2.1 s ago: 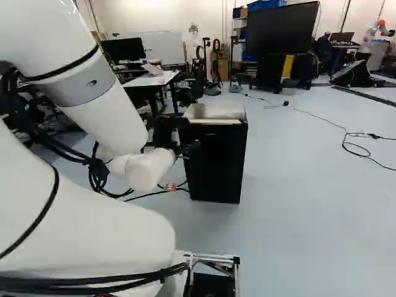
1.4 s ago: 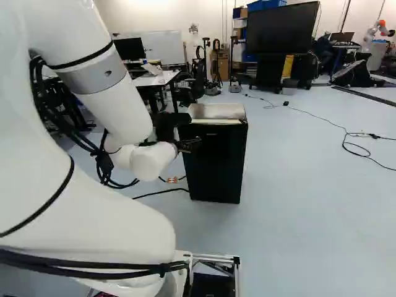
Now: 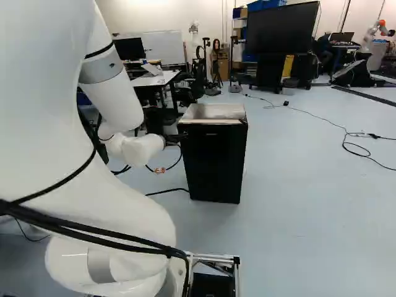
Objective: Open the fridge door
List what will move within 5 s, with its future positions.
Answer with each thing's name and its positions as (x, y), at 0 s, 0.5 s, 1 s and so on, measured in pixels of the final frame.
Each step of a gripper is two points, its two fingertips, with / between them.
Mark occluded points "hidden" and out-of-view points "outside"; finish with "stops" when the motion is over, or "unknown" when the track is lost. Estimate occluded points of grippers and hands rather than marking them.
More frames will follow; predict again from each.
black gripper with orange fingertips: (155, 127)/(188, 135) (151, 128)/(184, 136) (149, 130)/(179, 138) (148, 130)/(177, 141) (148, 129)/(177, 142) (149, 131)/(176, 141) (152, 131)/(176, 141) (159, 130)/(179, 140) (166, 129)/(181, 139) (169, 128)/(183, 138) (169, 127)/(184, 137)

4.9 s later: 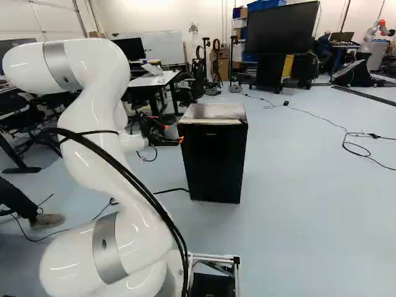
black gripper with orange fingertips: (169, 127)/(184, 137) (168, 128)/(184, 137) (168, 127)/(183, 136) (169, 126)/(184, 136) (171, 125)/(185, 135) (174, 124)/(186, 134) (175, 124)/(187, 134) stops

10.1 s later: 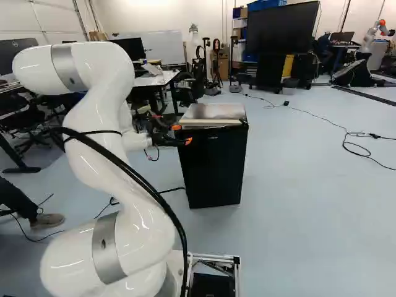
black mini fridge door: (213, 165) (213, 166) (213, 166) (213, 165) (213, 165) (213, 165) (213, 168) (215, 173) (221, 179) (226, 183) (228, 185)
black gripper with orange fingertips: (181, 127)/(192, 139) (175, 129)/(187, 141) (174, 131)/(186, 142) (172, 130)/(185, 141) (172, 128)/(184, 140) (179, 128)/(190, 140) (184, 132)/(196, 145) (191, 141)/(202, 158) (200, 154)/(207, 173) (207, 162)/(212, 183) (213, 163)/(216, 184)

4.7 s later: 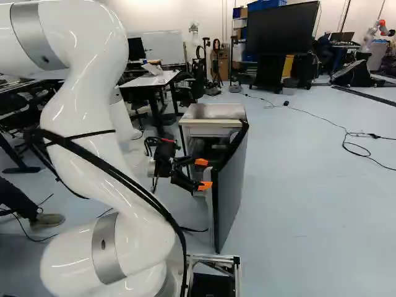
black mini fridge door: (228, 184) (229, 185) (233, 186) (243, 187) (252, 189) (261, 189) (265, 188) stops
black gripper with orange fingertips: (209, 163)/(212, 184) (217, 163)/(218, 184) (231, 165)/(226, 191) (246, 163)/(237, 188) (260, 161)/(247, 186) (273, 159)/(258, 183) (275, 159)/(260, 183) (274, 159)/(260, 183) (261, 154)/(255, 178) (245, 147)/(248, 167) (232, 142)/(240, 160)

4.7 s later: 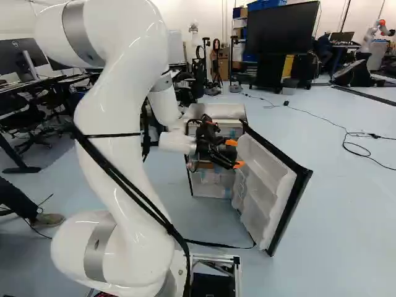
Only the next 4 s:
black gripper with orange fingertips: (238, 144)/(244, 163) (227, 141)/(237, 158) (216, 139)/(230, 153) (212, 137)/(228, 149) (207, 135)/(225, 146) (198, 133)/(221, 142) (189, 132)/(215, 141) (179, 134)/(209, 142) (170, 135)/(204, 143)

